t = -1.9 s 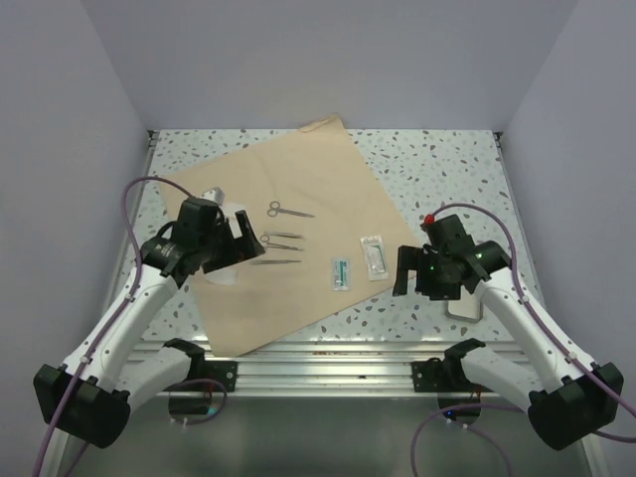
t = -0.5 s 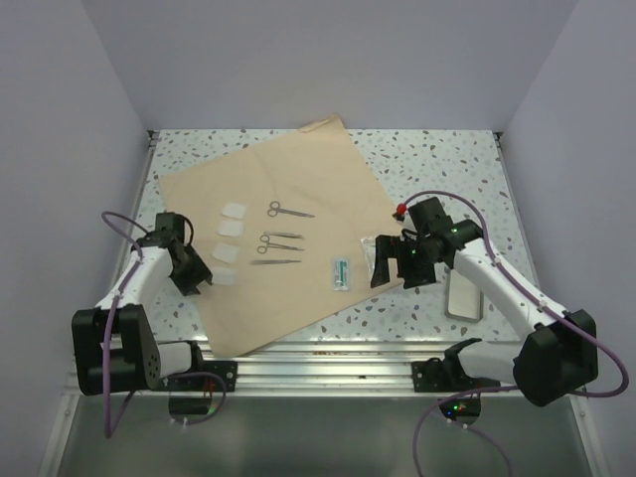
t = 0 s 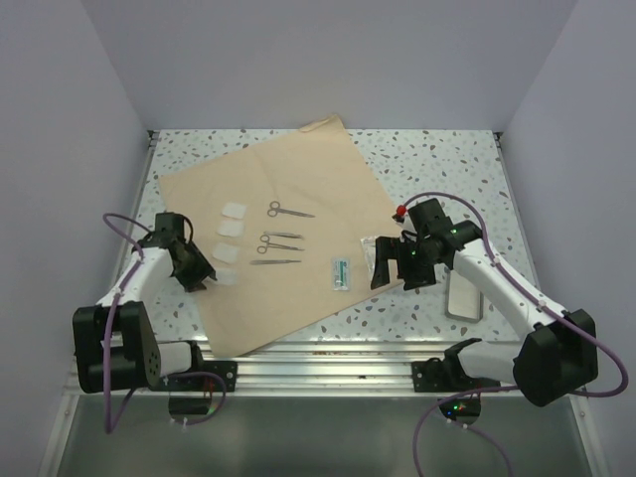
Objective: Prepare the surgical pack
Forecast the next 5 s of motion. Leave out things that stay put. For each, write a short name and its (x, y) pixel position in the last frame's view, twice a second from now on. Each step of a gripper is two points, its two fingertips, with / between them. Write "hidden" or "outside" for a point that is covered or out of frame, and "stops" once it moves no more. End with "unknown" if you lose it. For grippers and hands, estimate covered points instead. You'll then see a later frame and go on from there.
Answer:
white gauze pad: (224, 276) (225, 276) (225, 267) (226, 257) (227, 247) (227, 248) (227, 250) (227, 251) stops
robot's left gripper: (205, 286)/(214, 278) (209, 282)/(214, 277) (211, 274)/(211, 274) (214, 256)/(214, 256) (219, 240)/(219, 240) (220, 240)/(220, 240) (216, 250)/(216, 250) (215, 252)/(215, 252) (223, 241)/(223, 241) (227, 245)/(227, 245) (223, 251)/(223, 251)

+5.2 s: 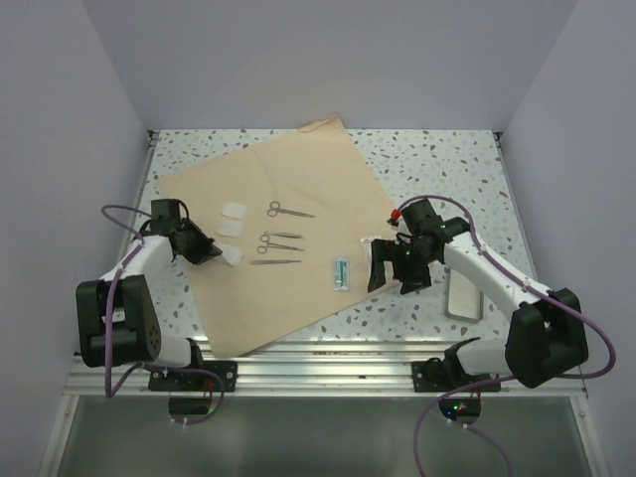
white gauze pad: (231, 254) (229, 253) (228, 253) (227, 253) (226, 253) (226, 253) (226, 253) (226, 253) (225, 253) (236, 253) (263, 260)
white gauze pad: (229, 254) (228, 254) (227, 254) (226, 254) (226, 253) (226, 253) (226, 253) (226, 253) (225, 254) (236, 254) (263, 261)
robot's left gripper: (220, 251)/(220, 251) (217, 251)/(217, 251) (216, 251)/(216, 251) (215, 253)/(215, 253) (209, 254)/(217, 247) (202, 257)/(215, 246) (208, 255)/(215, 249) (211, 255)/(215, 251) (214, 253)/(214, 253) (225, 239)/(225, 239) (256, 254)/(256, 254)
robot's right gripper: (369, 289)/(400, 291) (369, 289)/(400, 292) (369, 289)/(400, 292) (369, 290)/(400, 292) (368, 290)/(398, 292) (367, 290)/(397, 292) (367, 290)/(397, 292) (367, 290)/(397, 293) (367, 290)/(397, 293) (354, 276)/(381, 277) (306, 280)/(317, 269)

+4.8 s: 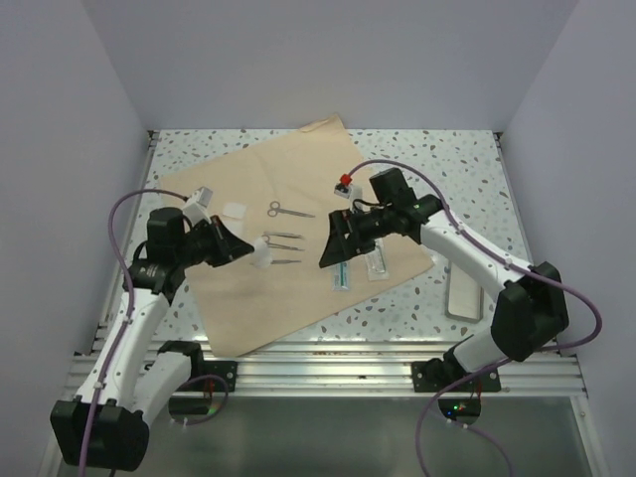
white gauze pad: (260, 253) (270, 276) (272, 286) (273, 290) (319, 260) (408, 230) (449, 236) (458, 252) (458, 258) (459, 264) (459, 265)
white gauze pad: (260, 254) (270, 277) (272, 287) (273, 291) (319, 261) (408, 231) (449, 237) (458, 253) (458, 259) (459, 265) (459, 266)
robot's left gripper: (252, 247)/(252, 247) (259, 270)/(259, 270) (260, 281)/(260, 281) (261, 282)/(261, 282) (238, 264)/(261, 251) (205, 253)/(236, 236) (210, 240)/(245, 230) (211, 240)/(247, 232) (211, 239)/(247, 232) (212, 240)/(247, 234) (211, 248)/(247, 243)
robot's right gripper: (320, 265)/(337, 259) (293, 298)/(300, 282) (273, 289)/(279, 273) (270, 292)/(271, 288) (294, 283)/(294, 283) (433, 213)/(433, 213) (461, 241)/(461, 241) (469, 248)/(469, 248) (463, 255)/(463, 255) (465, 266)/(465, 268) (467, 266)/(471, 276)

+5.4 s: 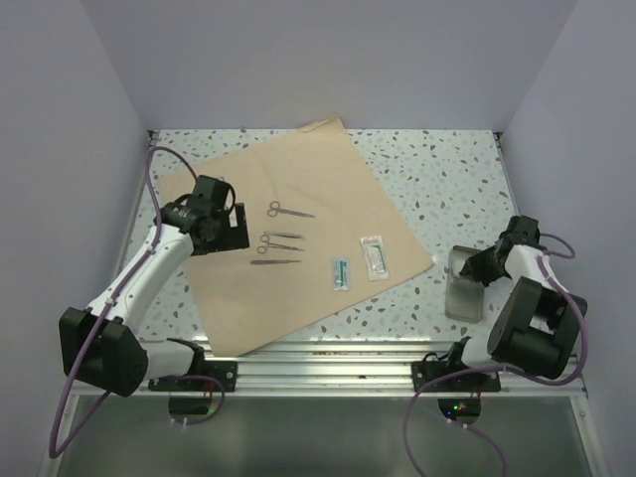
white gauze pad: (231, 228) (231, 228) (231, 228) (231, 228) (231, 227) (231, 222) (235, 211) (242, 200) (244, 205) (242, 208) (239, 209)
robot's left gripper: (207, 251)/(243, 246) (208, 253)/(233, 242) (222, 248)/(239, 237) (215, 238)/(227, 228) (220, 231)/(223, 228) (218, 215)/(218, 215) (229, 203)/(229, 203) (235, 191)/(235, 191) (238, 196)/(238, 196) (232, 202)/(232, 202) (227, 205)/(227, 205)
robot's right gripper: (461, 273)/(461, 273) (410, 226)/(420, 231) (378, 242)/(391, 244) (381, 254)/(395, 255) stops

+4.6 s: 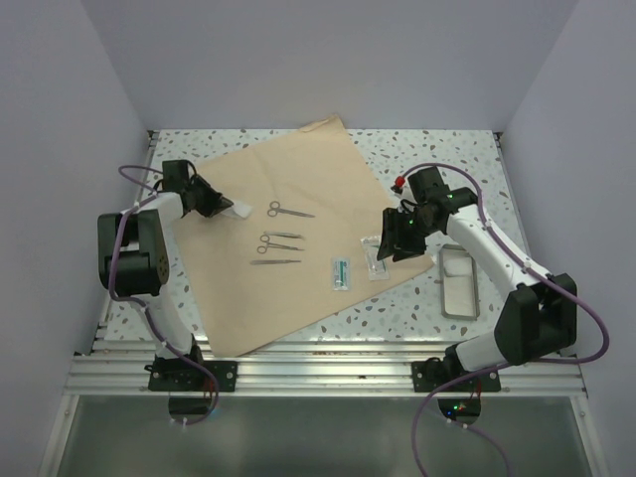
white gauze pad: (240, 209) (238, 210) (237, 210) (236, 210) (235, 210) (236, 210) (236, 210) (237, 210) (258, 216) (264, 266) (267, 281)
white gauze pad: (234, 210) (234, 210) (234, 210) (234, 210) (234, 210) (234, 210) (234, 210) (236, 210) (258, 217) (264, 266) (267, 282)
robot's left gripper: (231, 203)/(231, 203) (227, 206)/(227, 206) (226, 209)/(226, 209) (225, 212)/(228, 208) (218, 208)/(225, 199) (219, 216)/(226, 207) (222, 213)/(227, 207) (228, 209)/(228, 209) (250, 209)/(250, 209) (255, 263)/(255, 263) (257, 275)/(257, 275)
robot's right gripper: (379, 258)/(393, 259) (379, 258)/(392, 259) (378, 258)/(392, 259) (378, 259)/(392, 260) (378, 262)/(392, 264) (378, 262)/(392, 264) (378, 263)/(392, 264) (377, 262)/(391, 263) (335, 251)/(353, 248) (293, 270)/(297, 261) (270, 281)/(272, 271)

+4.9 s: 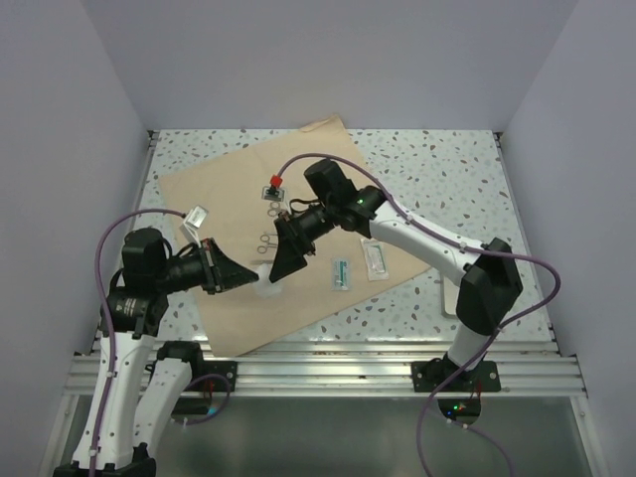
white gauze pad: (267, 280) (267, 284) (353, 262) (429, 253) (449, 275) (454, 288) stops
white gauze pad: (267, 281) (267, 285) (353, 263) (429, 254) (449, 276) (454, 289) stops
robot's left gripper: (257, 275)/(257, 275) (258, 272)/(259, 272) (240, 233)/(259, 216) (206, 226)/(235, 208) (213, 215)/(244, 200) (215, 217)/(246, 201) (217, 220)/(248, 205) (231, 241)/(257, 228) (250, 249)/(266, 240) (278, 234)/(294, 220) (285, 240)/(296, 227)
robot's right gripper: (271, 279)/(273, 270) (264, 288)/(264, 288) (341, 256)/(341, 256) (443, 252)/(443, 252) (457, 268)/(457, 268) (448, 283)/(449, 285) (454, 288)/(465, 302) (416, 248)/(432, 257) (361, 247)/(377, 248) (367, 262)/(383, 262) (371, 268)/(387, 267)

